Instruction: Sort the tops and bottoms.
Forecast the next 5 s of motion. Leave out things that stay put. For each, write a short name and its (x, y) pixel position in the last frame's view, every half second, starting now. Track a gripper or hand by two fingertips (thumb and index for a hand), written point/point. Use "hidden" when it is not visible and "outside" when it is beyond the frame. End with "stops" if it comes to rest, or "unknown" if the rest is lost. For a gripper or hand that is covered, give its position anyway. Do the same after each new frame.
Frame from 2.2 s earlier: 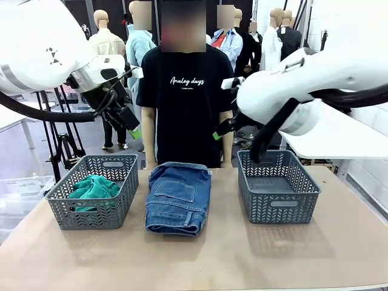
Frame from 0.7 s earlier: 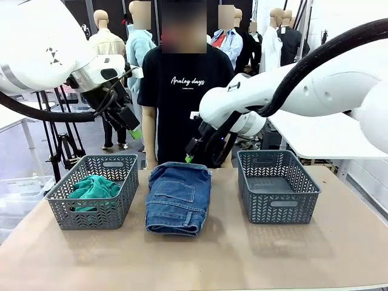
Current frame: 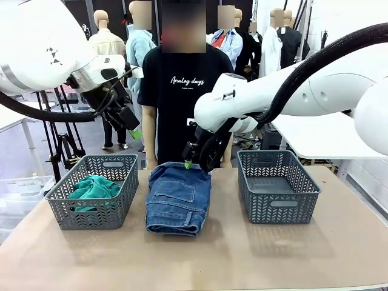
dark blue denim shorts: (179, 199) (179, 199) (179, 199) (179, 199) (179, 199) (179, 199) (179, 199) (178, 199) (178, 198) (180, 193) (188, 190)
robot's right gripper: (207, 165)/(186, 166) (207, 175)/(185, 174) (217, 186)/(193, 182) (216, 190)/(192, 185) (207, 196)/(184, 189) (210, 197)/(188, 189) (209, 202)/(188, 194) (202, 199)/(193, 196) (198, 194)/(195, 193) (196, 167)/(193, 166) (198, 170)/(196, 169)

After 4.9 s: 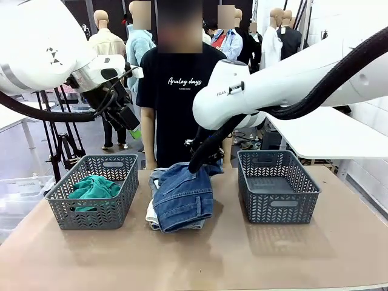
dark blue denim shorts: (185, 195) (198, 171) (193, 156) (194, 153) (197, 153) (197, 153) (196, 153) (196, 153) (196, 153) (196, 153) (210, 127)
hand on the left: (157, 176)/(153, 185) (157, 176)/(153, 185) (158, 176)/(154, 185) (159, 176)/(155, 185) (159, 176)/(156, 185) (158, 176)/(155, 185) (157, 176)/(153, 185) (156, 176)/(153, 185) (156, 176)/(153, 185) (162, 176)/(159, 184) (167, 174)/(163, 183)
hand on the right: (221, 176)/(223, 184) (221, 176)/(224, 184) (222, 176)/(224, 184) (222, 176)/(225, 184) (222, 176)/(225, 184) (254, 162)/(262, 166) (289, 121)/(295, 124) (271, 111)/(279, 124) (269, 118)/(276, 132) (270, 116)/(277, 130) (271, 115)/(278, 129)
robot's right gripper: (198, 169)/(195, 168) (197, 146)/(194, 145) (191, 123)/(188, 122) (193, 122)/(190, 122) (193, 122)/(190, 122) (193, 122)/(190, 122) (193, 122)/(190, 122) (193, 122)/(190, 122) (193, 122)/(190, 122) (193, 123)/(190, 122) (203, 96)/(200, 95)

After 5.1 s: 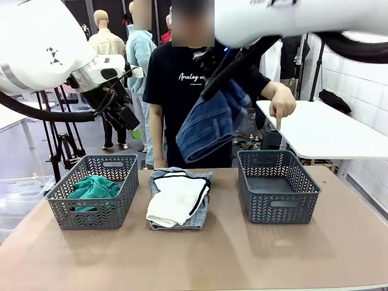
dark blue denim shorts: (212, 121) (265, 120) (267, 124) (274, 130) (289, 150) (279, 168) (278, 172) (275, 175) (275, 177) (278, 178) (279, 179)
hand on the right: (272, 115)/(278, 129) outside outside outside (234, 174)/(236, 182) (233, 175)/(236, 183) (233, 175)/(236, 183) (233, 175)/(236, 183) (233, 175)/(236, 183) (232, 175)/(234, 184) (227, 176)/(230, 184)
robot's right gripper: (211, 89)/(208, 88) (264, 91)/(261, 91) (261, 93)/(258, 92) (273, 100)/(271, 99) (286, 123)/(284, 123) (276, 146)/(273, 145) (275, 150)/(273, 150) (264, 155)/(262, 155) (268, 156)/(258, 155) (277, 139)/(255, 135) (278, 144)/(253, 139)

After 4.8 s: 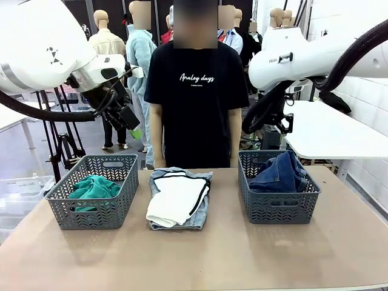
hand on the left: (166, 173)/(162, 182) (161, 175)/(158, 183) (159, 176)/(155, 184) (158, 176)/(155, 184) (158, 176)/(154, 184) (158, 176)/(154, 184) (158, 176)/(155, 184) (158, 176)/(154, 184) (158, 176)/(154, 184) (161, 175)/(158, 184) (166, 174)/(163, 183)
hand on the right: (230, 176)/(232, 184) (225, 176)/(227, 184) (223, 176)/(225, 184) (222, 176)/(224, 184) (221, 176)/(223, 184) (221, 176)/(223, 184) (222, 176)/(224, 184) (221, 176)/(223, 184) (221, 176)/(223, 184) (224, 176)/(227, 184) (229, 176)/(232, 184)
robot's right gripper: (279, 141)/(254, 137) (278, 141)/(253, 136) (278, 141)/(253, 136) (278, 141)/(253, 136) (278, 141)/(253, 136) (278, 141)/(252, 136) (282, 133)/(255, 133) (289, 121)/(267, 126) (284, 120)/(263, 125) (292, 124)/(277, 129) (293, 130)/(278, 135)

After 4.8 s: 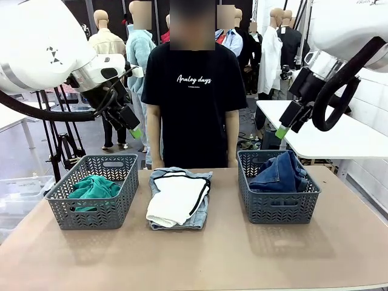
white shorts with black trim: (177, 199) (177, 199) (177, 199) (177, 199) (177, 199) (177, 199) (177, 200) (177, 200) (177, 201) (178, 199) (180, 191)
hand on the left: (164, 175)/(161, 183) (169, 173)/(166, 182) (173, 174)/(170, 182) (176, 174)/(172, 183) (178, 175)/(174, 183) outside outside outside outside outside outside
hand on the right: (227, 176)/(230, 184) (232, 176)/(235, 184) (236, 176)/(238, 184) (238, 176)/(241, 184) (240, 176)/(242, 184) (240, 176)/(242, 184) outside outside outside outside outside
robot's left gripper: (138, 136)/(120, 128) (154, 152)/(138, 139) (167, 191)/(150, 177) (177, 194)/(157, 185) (182, 187)/(162, 177) (183, 191)/(162, 183) (182, 195)/(161, 190) (183, 198)/(162, 194) (179, 202)/(166, 199) (175, 201)/(173, 200) (179, 182)/(178, 181)

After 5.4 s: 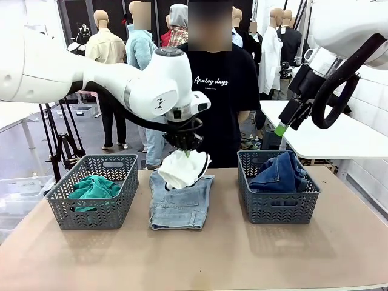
white shorts with black trim: (184, 169) (186, 145) (188, 149) (188, 150) (188, 150) (188, 150) (188, 150) (188, 150) (200, 147) (221, 144) (242, 140)
hand on the right: outside outside outside outside (277, 153)/(285, 157) (282, 109)/(290, 117) (267, 124)/(273, 138) stops
robot's left gripper: (187, 155)/(185, 154) (189, 131)/(187, 130) (191, 136)/(189, 135) (191, 135)/(189, 135) (191, 135)/(189, 135) (191, 135)/(189, 135) (191, 135)/(189, 135) (191, 135)/(189, 135) (191, 135)/(189, 135) (191, 135)/(189, 135) (232, 125)/(230, 124)
robot's right gripper: (293, 129)/(278, 134) (293, 129)/(278, 134) (293, 129)/(278, 134) (293, 129)/(278, 134) (293, 129)/(278, 134) (293, 129)/(278, 134) (293, 129)/(278, 134) (293, 129)/(278, 134) (302, 120)/(288, 126) (333, 120)/(322, 128) (332, 118)/(320, 127)

